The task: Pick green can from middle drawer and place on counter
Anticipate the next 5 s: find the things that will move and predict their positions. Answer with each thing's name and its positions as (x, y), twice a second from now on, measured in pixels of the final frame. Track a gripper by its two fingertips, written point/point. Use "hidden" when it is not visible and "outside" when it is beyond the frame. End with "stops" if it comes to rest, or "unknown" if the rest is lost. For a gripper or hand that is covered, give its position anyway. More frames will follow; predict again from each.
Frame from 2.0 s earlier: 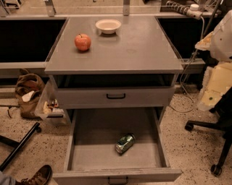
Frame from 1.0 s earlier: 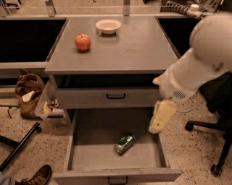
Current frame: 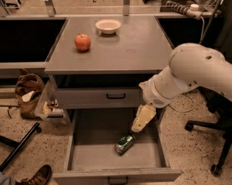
robot gripper: (135, 130)/(140, 85) (128, 137)/(134, 96) (118, 146)/(126, 111) (113, 147)/(122, 118) (112, 149)/(121, 122) (113, 150)/(122, 124) (117, 152)/(128, 127) (119, 154)/(130, 128) (119, 154)/(130, 129) (118, 153)/(127, 134) (117, 153)/(125, 136)

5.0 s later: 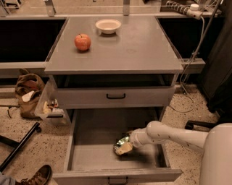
green can: (123, 144) (125, 142) (128, 135) (128, 120) (130, 110) (132, 97) (135, 69) (128, 58) (117, 52) (111, 52) (110, 52)
robot gripper: (117, 153)/(125, 136) (120, 152)/(126, 133) (124, 146)/(129, 124) (123, 133)/(132, 108) (124, 123)/(134, 97) (126, 111)/(137, 84) (127, 84)/(140, 57) (121, 72)/(133, 46) (111, 64)/(122, 41) (103, 63)/(115, 41) (102, 62)/(114, 41)

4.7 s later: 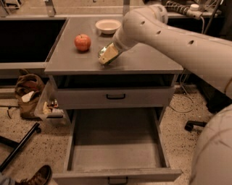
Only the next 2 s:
green can: (110, 52) (110, 52) (110, 52) (113, 52) (120, 52)
robot gripper: (101, 62)/(113, 41) (102, 62)/(114, 41) (102, 62)/(114, 41) (103, 62)/(115, 40) (104, 62)/(117, 35)

